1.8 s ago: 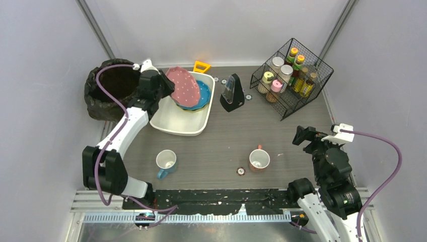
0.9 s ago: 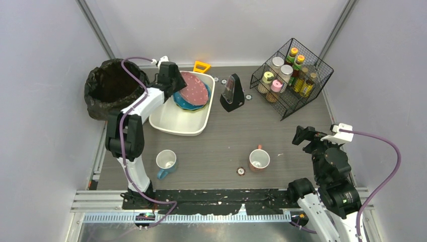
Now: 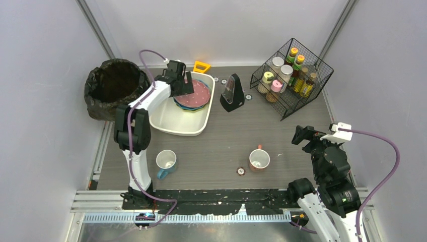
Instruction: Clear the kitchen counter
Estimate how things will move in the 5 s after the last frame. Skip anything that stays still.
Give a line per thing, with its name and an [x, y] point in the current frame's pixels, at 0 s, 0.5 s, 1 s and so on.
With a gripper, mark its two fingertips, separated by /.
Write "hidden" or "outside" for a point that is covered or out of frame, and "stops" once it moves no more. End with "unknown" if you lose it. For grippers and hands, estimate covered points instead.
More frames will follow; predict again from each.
salmon pink mug: [259, 160] [259, 160] [259, 160] [259, 160] [259, 160] [257, 158] [248, 147] [237, 129] [233, 121] stops
robot's left gripper: [174, 94]/[191, 91] [173, 92]/[191, 90] [174, 91]/[193, 88] [169, 97]/[188, 94] [160, 116]/[179, 117] [163, 124]/[182, 125] [170, 125]/[187, 127] [187, 124]/[199, 125] [209, 118]/[216, 121] [228, 121]/[231, 122] [232, 121]/[233, 121]
robot's right gripper: [298, 126]/[320, 132] [297, 126]/[319, 131] [292, 126]/[314, 130] [275, 131]/[295, 133] [265, 144]/[281, 145] [258, 159]/[268, 159] [255, 151]/[257, 151] [241, 131]/[243, 131] [236, 121]/[237, 120] stops

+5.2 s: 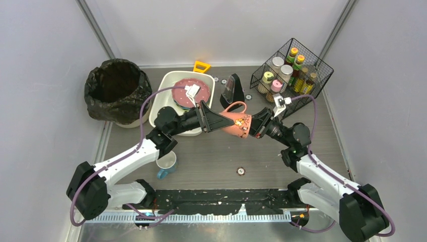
salmon pink mug: [236, 122] [216, 116] [187, 112] [169, 110] stops
blue mug: [166, 162] [166, 162] [166, 162] [166, 162] [166, 162] [166, 162] [166, 162] [166, 162] [166, 161] [173, 159] [184, 156]
robot's left gripper: [232, 121]/[233, 121] [206, 113]/[216, 117] [171, 107]/[186, 109] [161, 104]/[174, 107] [158, 106]/[171, 108] [158, 108]/[172, 110] [155, 106]/[174, 108] [159, 112]/[179, 112] [152, 149]/[168, 147] [160, 155]/[167, 154] [175, 153]/[176, 153]
robot's right gripper: [235, 121]/[235, 120] [238, 125]/[246, 119] [254, 125]/[270, 121] [258, 128]/[274, 123] [258, 129]/[274, 123] [258, 129]/[274, 124] [258, 129]/[274, 124] [256, 130]/[272, 125] [252, 133]/[267, 127] [249, 135]/[264, 128] [239, 137]/[251, 132]

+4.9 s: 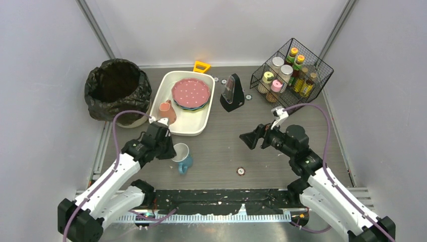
blue mug: [181, 156] [203, 150] [213, 149] [222, 145] [230, 139] [232, 135] [234, 135] [233, 133] [223, 127] [200, 115] [189, 120]
robot's left gripper: [174, 153]/[175, 153] [195, 145]/[196, 145] [207, 142]/[208, 142] [202, 131]/[221, 139] [193, 126]/[210, 130] [215, 127]/[222, 129] [227, 129]/[229, 131] [229, 130]/[231, 131] [215, 122]/[221, 127] [188, 108]/[199, 118] [188, 110]/[193, 123]
robot's right gripper: [240, 136]/[253, 131] [219, 143]/[232, 138] [216, 145]/[223, 143] [229, 142]/[231, 141] [242, 133]/[244, 133] [239, 128]/[240, 127] [239, 126]/[239, 125] [238, 125]/[238, 124] [242, 126]/[249, 118] [259, 123]/[272, 118] [267, 126]/[282, 121]

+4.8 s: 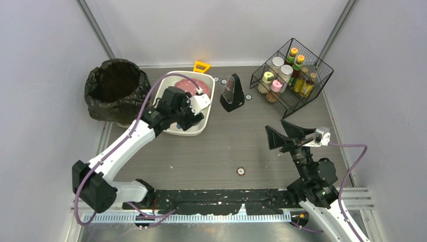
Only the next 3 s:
robot's left gripper: [186, 109]/[193, 121] [191, 110]/[193, 123] [193, 114]/[194, 126] [192, 103]/[195, 123] [166, 92]/[184, 111] [118, 125]/[143, 123] [116, 130]/[140, 125]
robot's right gripper: [266, 125]/[281, 120] [267, 126]/[283, 122] [267, 127]/[283, 123] [270, 126]/[287, 123] [290, 122]/[309, 123] [308, 122]/[330, 128] [322, 126]/[346, 136]

